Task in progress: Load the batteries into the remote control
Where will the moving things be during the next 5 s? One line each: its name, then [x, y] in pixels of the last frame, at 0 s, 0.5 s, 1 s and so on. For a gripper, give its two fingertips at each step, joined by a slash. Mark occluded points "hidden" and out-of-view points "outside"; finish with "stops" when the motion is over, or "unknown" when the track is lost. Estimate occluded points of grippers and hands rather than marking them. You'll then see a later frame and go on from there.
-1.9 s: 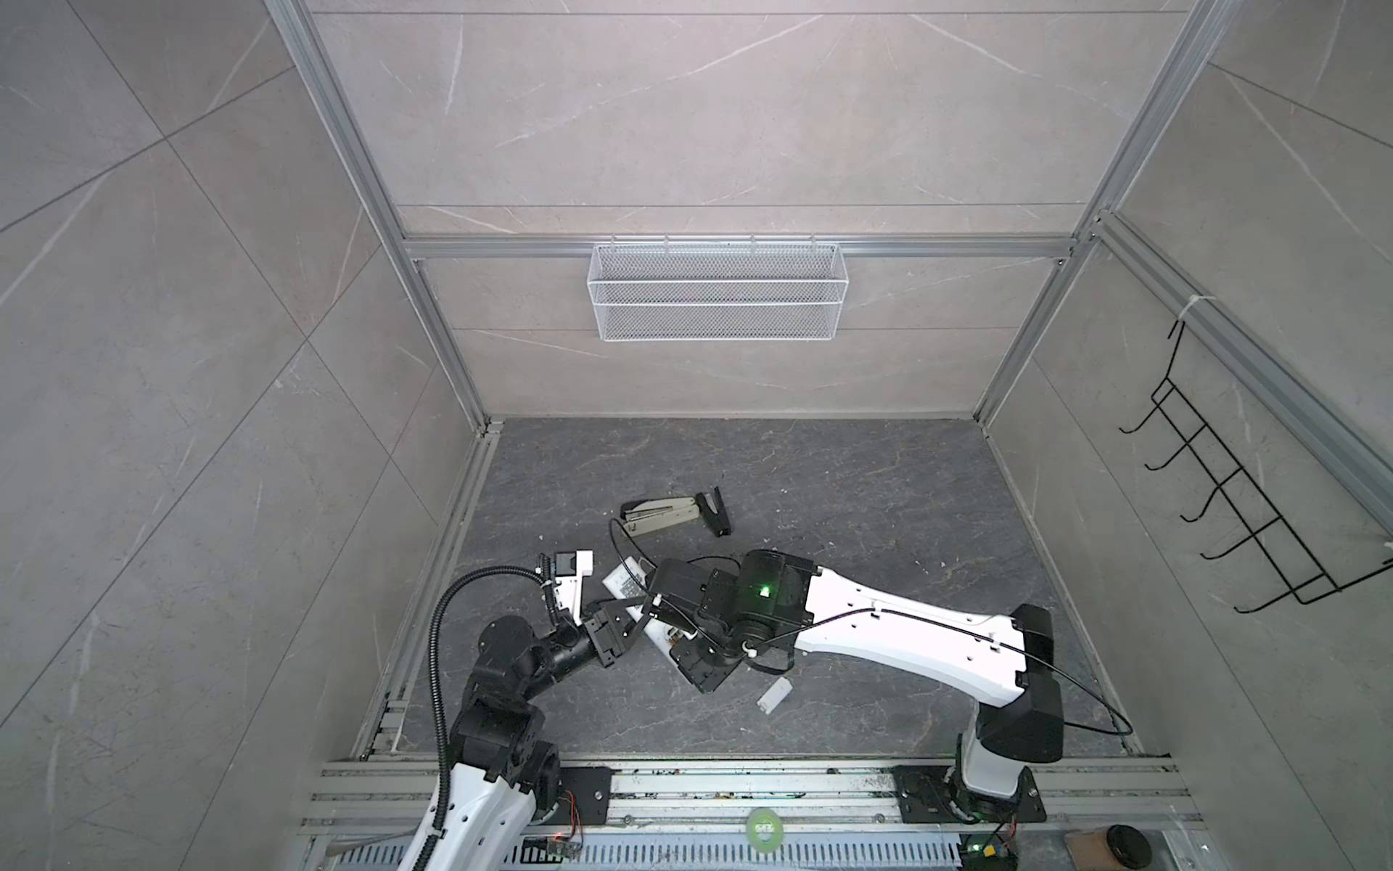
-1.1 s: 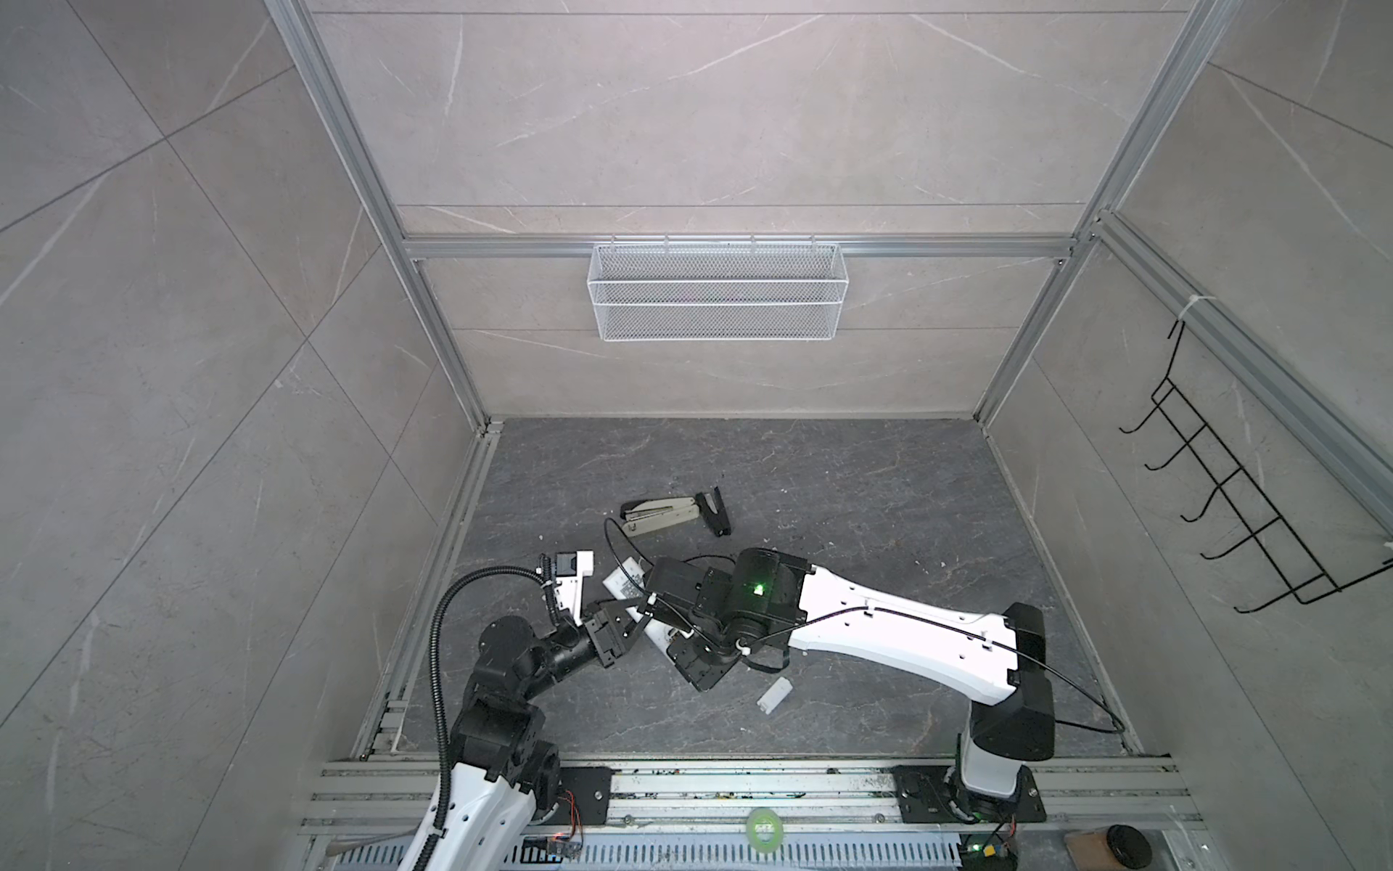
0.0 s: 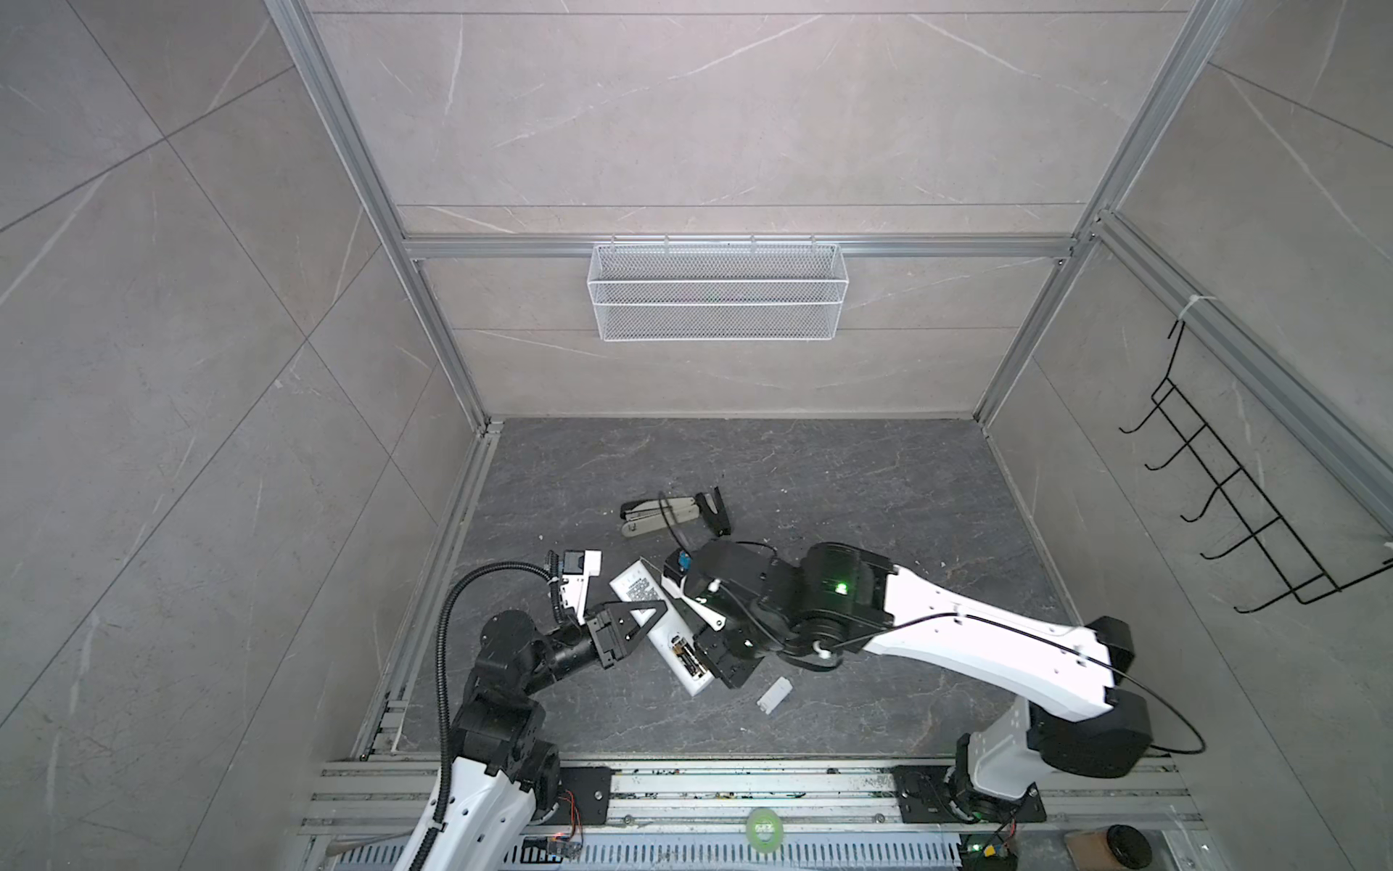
white remote control: [662, 627] [670, 647] [670, 660] stops
black and gold battery: [688, 655] hidden hidden [686, 686] [685, 686] [683, 688] [683, 688] [683, 686] hidden hidden hidden
robot's left gripper: [662, 606]/[665, 607] [673, 627]/[675, 627] [676, 634]/[677, 635] stops
robot's right gripper: [700, 657]/[712, 642] [705, 709]/[708, 656] [703, 719]/[696, 678] [709, 716]/[703, 688] [707, 722]/[701, 695] [705, 721]/[700, 700] [703, 717]/[698, 697] [699, 715]/[694, 696] [694, 711]/[691, 696] stops

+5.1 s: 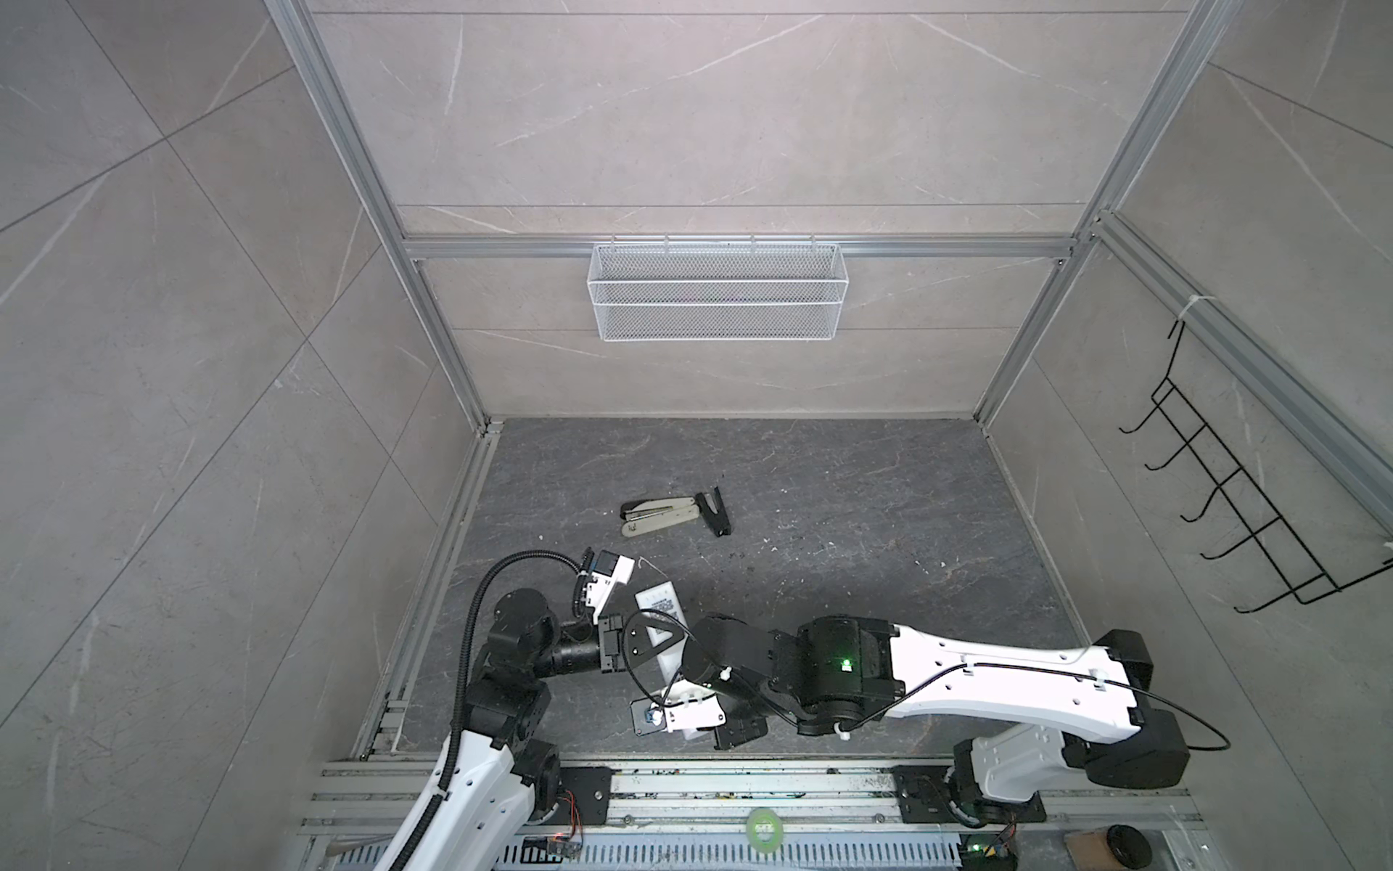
robot's right gripper: [687, 706]/[684, 690] [684, 684]/[683, 676] [679, 676]/[679, 670] [671, 686]/[670, 668] [696, 706]/[693, 687] [709, 721]/[705, 702] [706, 722]/[702, 704] [701, 718]/[699, 705] [697, 712]/[695, 701] [697, 706]/[695, 697] [692, 699]/[691, 692]

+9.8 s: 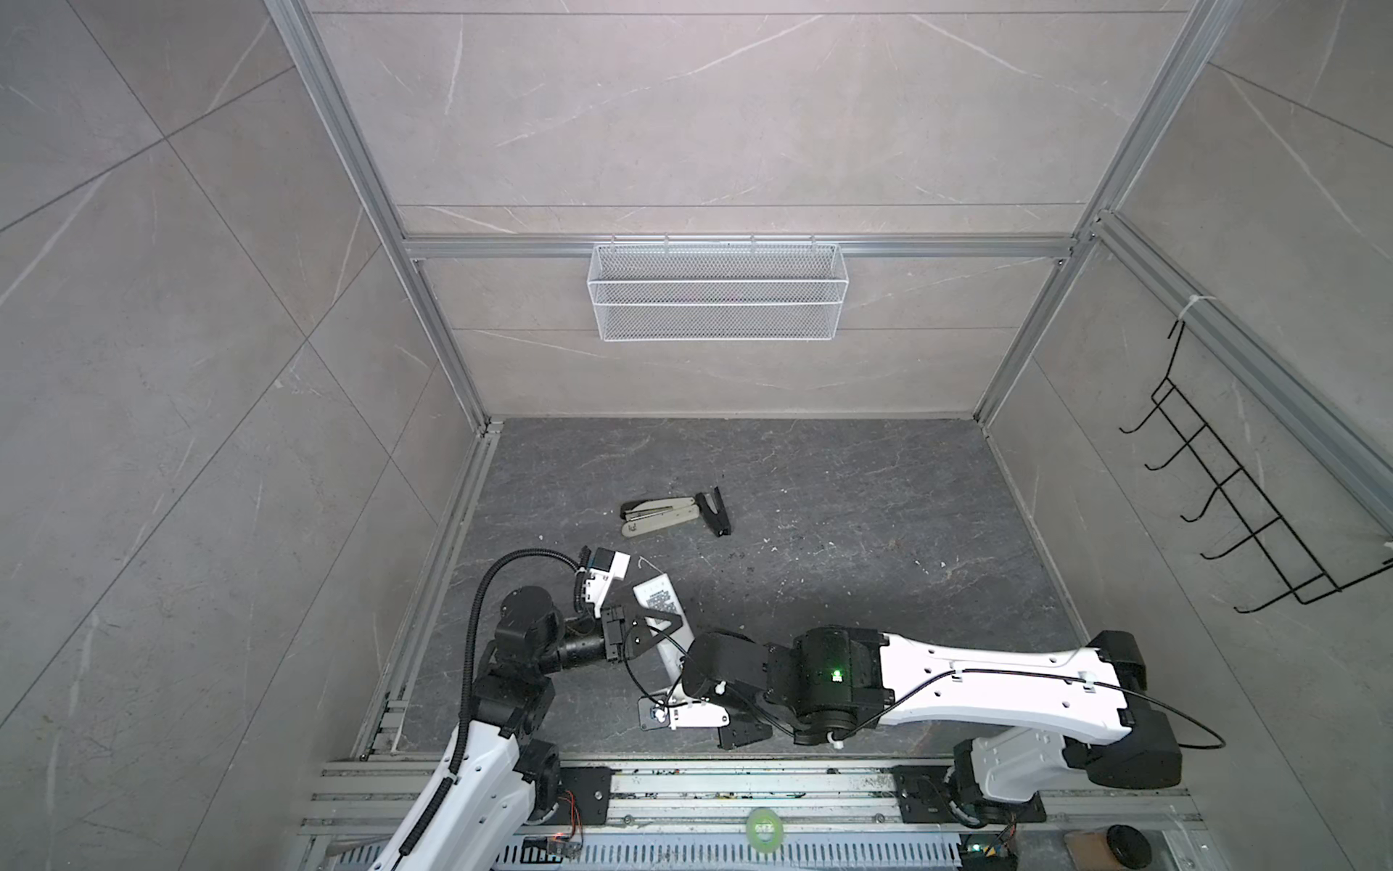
robot's right gripper: [700, 695]/[699, 687] [700, 690]/[699, 684] [699, 688]/[698, 682] [686, 671]/[686, 665] [688, 681]/[687, 675] [690, 688]/[689, 684] [697, 697]/[697, 694] [701, 700]/[700, 692] [724, 695]/[735, 653] [772, 701]/[801, 665] [762, 730]/[789, 700]

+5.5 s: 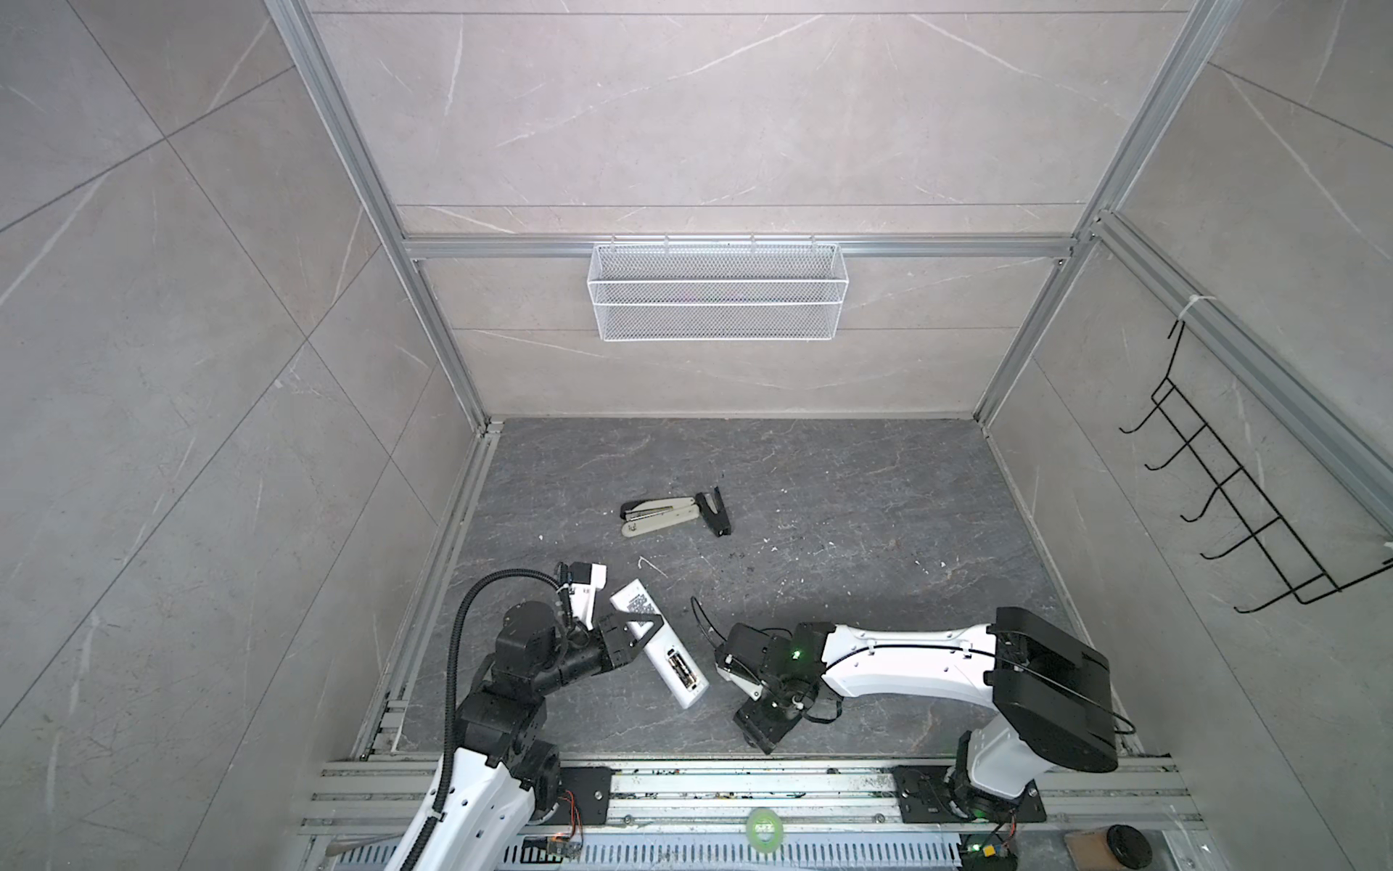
robot's right gripper: [750, 743]/[775, 715] [725, 716]/[749, 691] [722, 693]/[745, 670] [754, 700]/[778, 670] [755, 699]/[779, 670] [755, 699]/[777, 672] [753, 701]/[776, 674] [757, 689]/[775, 671] [762, 687]/[777, 672] stops

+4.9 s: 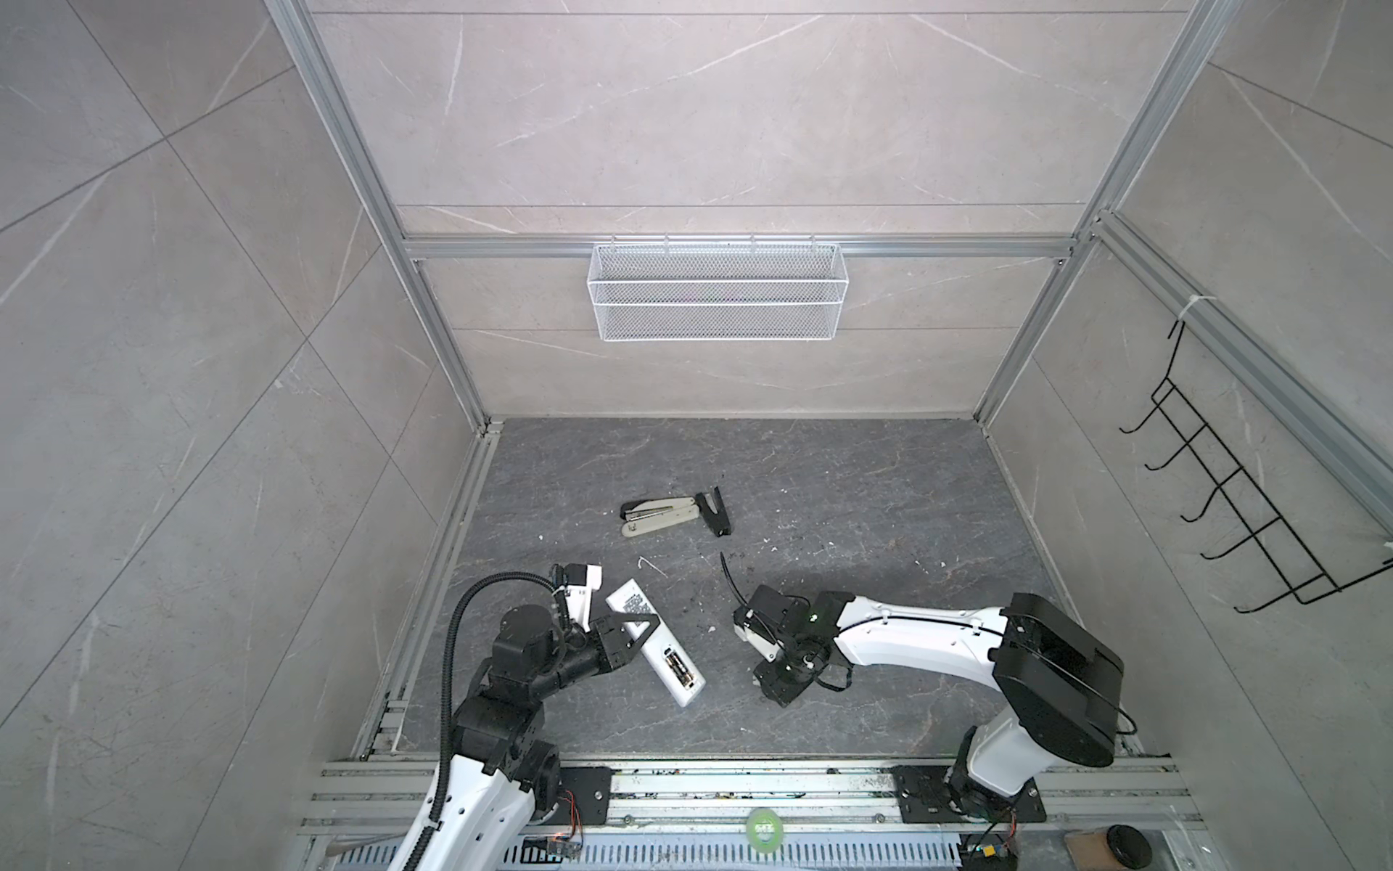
white battery cover: [770, 679] hidden hidden hidden [740, 695] stops
robot's right gripper: [767, 695]/[783, 679] [769, 691]/[784, 675] [777, 684]/[778, 683] [751, 693]/[751, 692] [738, 706]/[738, 706] [739, 711]/[741, 709] [735, 712]/[745, 703] [739, 700]/[761, 678] [727, 694]/[754, 670] stops

